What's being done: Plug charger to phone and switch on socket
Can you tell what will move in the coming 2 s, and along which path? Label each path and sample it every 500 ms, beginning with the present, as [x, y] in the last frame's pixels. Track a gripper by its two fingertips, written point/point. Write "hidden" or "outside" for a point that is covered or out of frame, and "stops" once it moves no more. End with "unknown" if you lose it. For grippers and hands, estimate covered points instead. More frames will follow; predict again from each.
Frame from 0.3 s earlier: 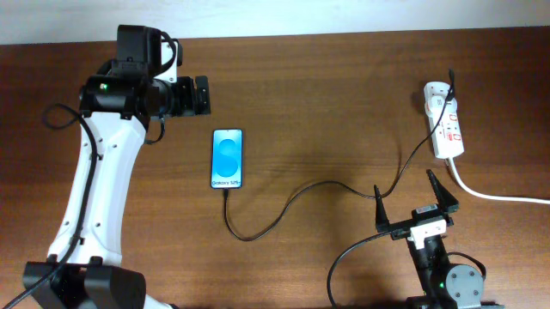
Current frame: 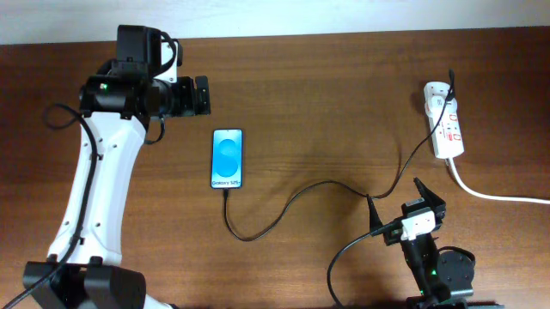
robot's left gripper: [162, 102]/[207, 98] [162, 102]/[207, 98] [147, 161]/[196, 164] [160, 189]/[206, 202] [160, 189]/[206, 202]

